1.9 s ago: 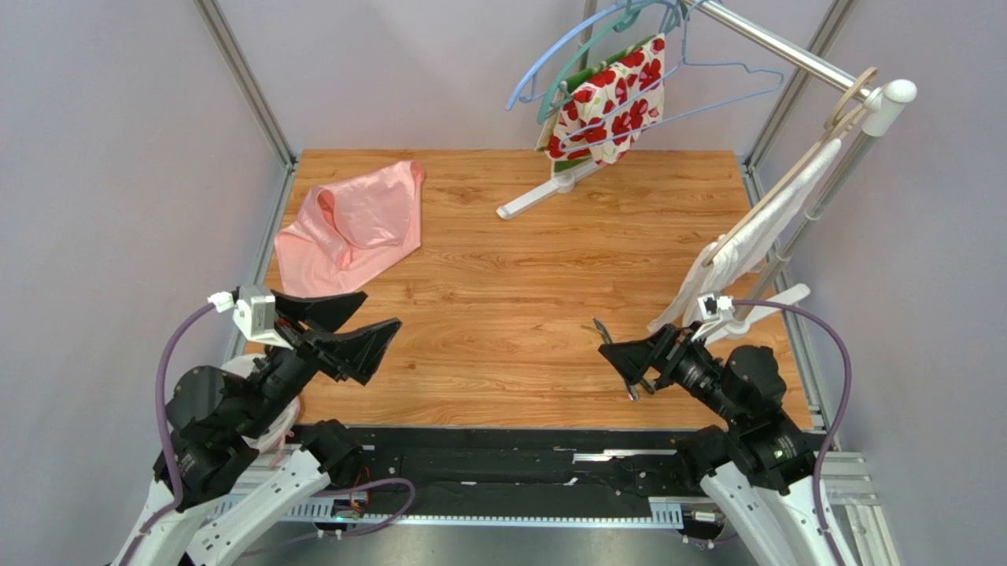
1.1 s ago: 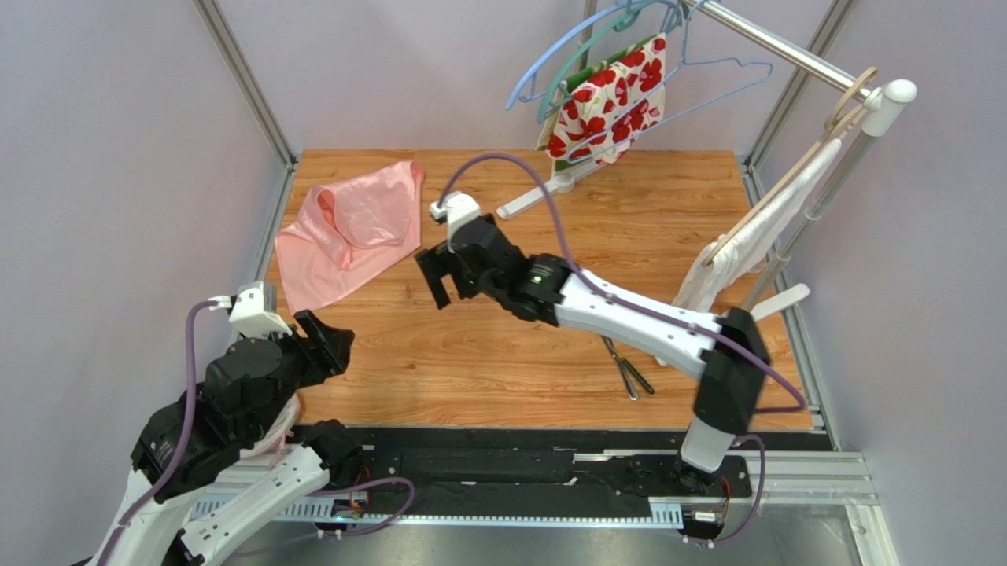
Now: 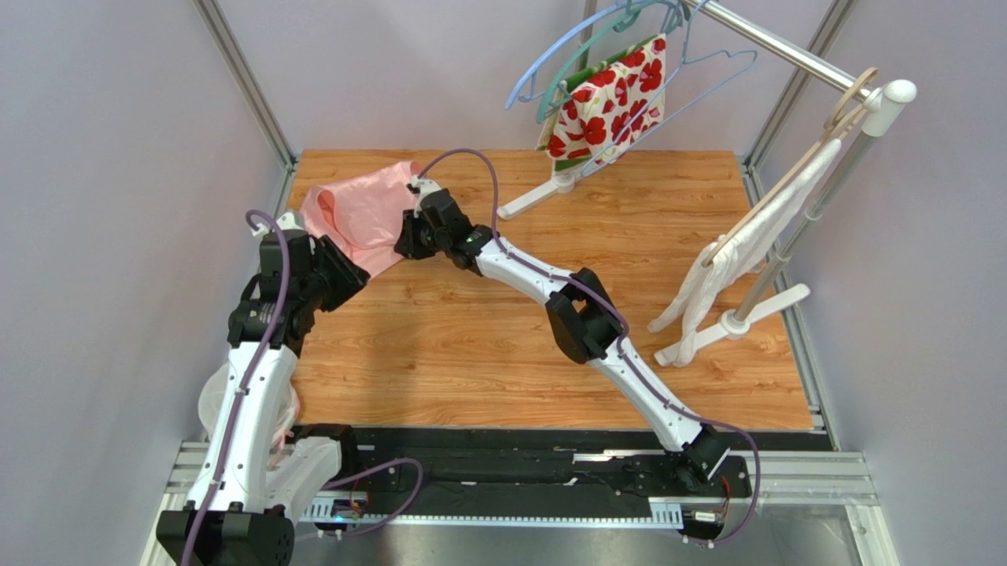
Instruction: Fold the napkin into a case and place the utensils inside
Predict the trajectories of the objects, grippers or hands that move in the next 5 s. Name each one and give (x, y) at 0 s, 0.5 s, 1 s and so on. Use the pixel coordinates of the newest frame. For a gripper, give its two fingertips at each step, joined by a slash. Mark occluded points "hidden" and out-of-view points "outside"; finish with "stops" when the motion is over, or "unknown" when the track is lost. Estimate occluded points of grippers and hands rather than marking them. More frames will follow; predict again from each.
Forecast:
pink napkin: (351, 230) (351, 230) (351, 230) (392, 262) (419, 283) stops
robot's left gripper: (353, 283)/(366, 273) (371, 251)/(376, 247) (381, 220)/(381, 220) (418, 260)/(418, 260) (426, 274)/(438, 268) (381, 319)/(384, 316) (383, 313)/(387, 310) (381, 316)/(387, 311) (381, 316)/(392, 307) (388, 305)/(388, 305) (377, 285)/(377, 285)
robot's right gripper: (399, 247)/(403, 247) (434, 247)/(436, 247) (448, 235)/(454, 235) (453, 242)/(461, 241) (477, 278)/(500, 278) (464, 284)/(489, 283) (463, 291)/(487, 289) (461, 290)/(485, 288) (460, 290)/(483, 288) (456, 298)/(480, 295) (447, 304)/(463, 286)

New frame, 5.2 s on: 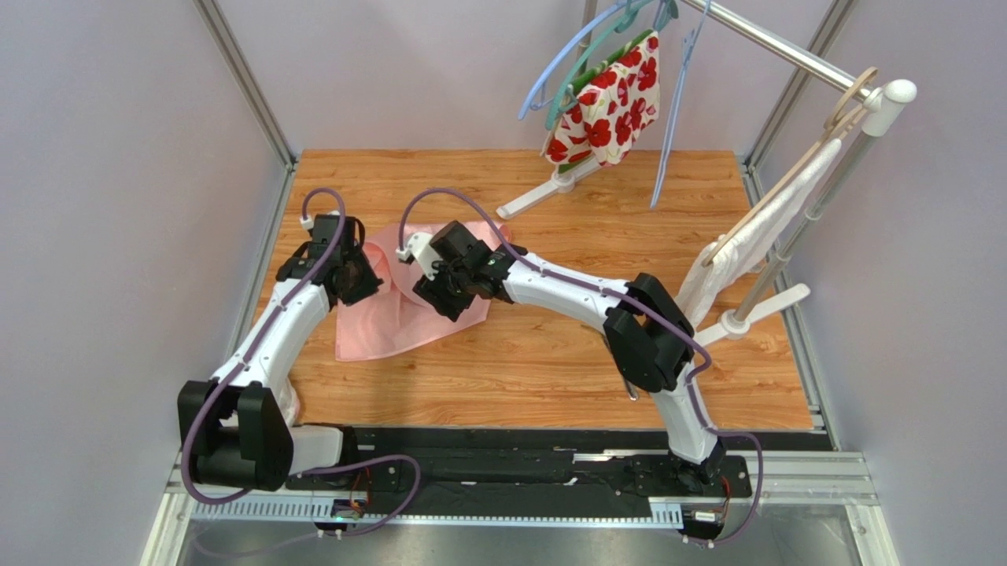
pink napkin: (415, 288) (415, 288) (415, 288) (400, 303) (470, 293) (451, 336) (462, 317) (454, 294) (452, 285) stops
robot's left gripper: (374, 289)/(374, 289) (376, 287)/(376, 287) (374, 285)/(374, 285) (302, 232)/(302, 232) (237, 296)/(237, 296) (336, 204)/(336, 204) (363, 216)/(363, 216) (345, 208)/(345, 208) (347, 183)/(347, 183) (340, 221)/(348, 218) (375, 303)/(380, 300)
robot's right gripper: (444, 310)/(455, 291) (462, 317)/(468, 299) (466, 300)/(467, 299) (488, 207)/(488, 207) (629, 202)/(629, 202) (545, 198)/(545, 198) (533, 205)/(533, 205) (548, 197)/(548, 197) (555, 189)/(555, 189) (549, 193)/(570, 185) (522, 254)/(549, 243)

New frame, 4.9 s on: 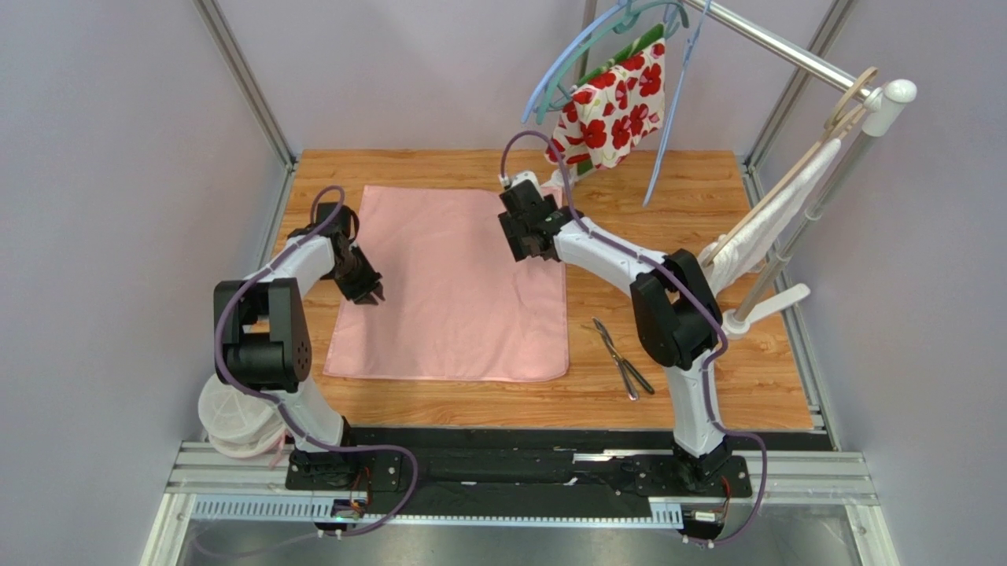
pink napkin: (452, 285) (442, 296) (431, 299) (416, 292) (424, 289) (460, 286) (467, 308) stops
robot's left gripper: (376, 301)/(381, 298) (356, 342)/(361, 337) (356, 356)/(361, 349) (368, 349)/(373, 342) (380, 348)/(385, 341) (366, 327)/(377, 316) (366, 319)/(378, 307) (356, 342)/(367, 332) (385, 337)/(393, 331) (364, 333)/(379, 321) (343, 358)/(358, 344)
robot's right gripper: (527, 249)/(554, 238) (474, 288)/(499, 275) (441, 282)/(465, 270) (435, 266)/(458, 256) (441, 264)/(464, 255) (480, 265)/(506, 258) (488, 288)/(515, 287) (483, 271)/(512, 269) (527, 296)/(562, 297) (574, 384)/(602, 392) (574, 402)/(591, 412)

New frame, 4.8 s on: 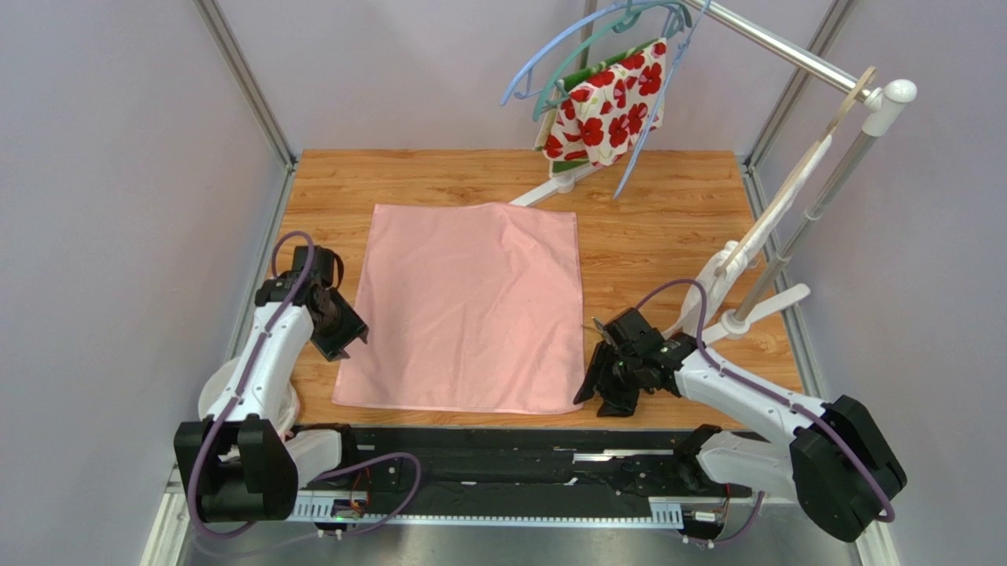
pink napkin: (466, 310) (466, 310) (469, 291) (470, 288) (470, 288) (469, 288) (469, 288) (469, 286) (469, 286) (441, 274) (400, 279)
robot's left gripper: (347, 354)/(362, 341) (342, 363)/(358, 348) (370, 370)/(382, 360) (355, 399)/(368, 384) (356, 414)/(376, 381) (360, 414)/(372, 388) (359, 410)/(368, 390) (359, 407)/(365, 393) (363, 398)/(363, 398) (322, 311)/(322, 311) (221, 241)/(221, 241)
robot's right gripper: (575, 402)/(596, 413) (574, 397)/(574, 397) (571, 302)/(571, 302) (573, 294)/(573, 294) (572, 292)/(572, 292) (572, 290)/(572, 290) (571, 289)/(571, 289) (572, 282)/(572, 282) (570, 282)/(570, 282) (554, 265)/(554, 265) (575, 205)/(575, 205)

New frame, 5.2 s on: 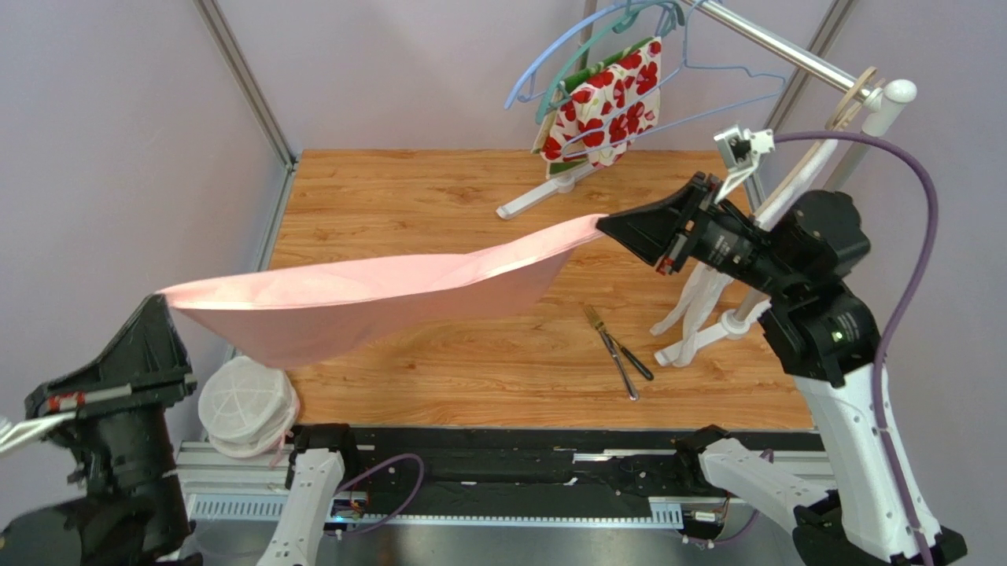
pink napkin: (370, 299) (417, 338) (445, 317) (448, 279) (446, 286) (441, 296) (441, 300) (441, 305) stops
robot's left gripper: (153, 288)/(153, 288) (193, 252)/(193, 252) (323, 182)/(323, 182) (349, 168)/(349, 168) (327, 213)/(327, 213) (316, 267)/(316, 267) (313, 281)/(313, 281) (315, 297)/(315, 297) (313, 308)/(313, 308) stops
robot's right gripper: (601, 219)/(601, 219) (615, 244)/(615, 244) (565, 209)/(565, 209) (558, 203)/(558, 203) (546, 253)/(546, 253) (543, 307)/(543, 307) (540, 326)/(540, 326) (543, 342)/(543, 342) (544, 357)/(544, 357) (540, 361)/(540, 361) (536, 363)/(536, 363)

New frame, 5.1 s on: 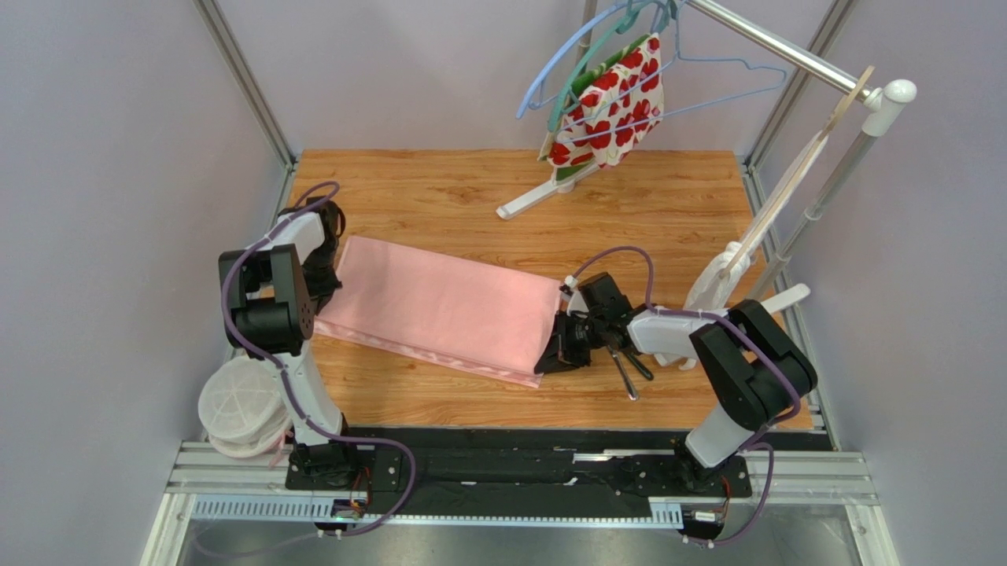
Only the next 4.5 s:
robot's left gripper: (313, 314)/(313, 314) (314, 317)/(314, 317) (311, 317)/(311, 317) (302, 317)/(315, 315) (373, 299)/(373, 299) (489, 350)/(489, 350) (515, 373)/(515, 373) (517, 378)/(517, 378) stops

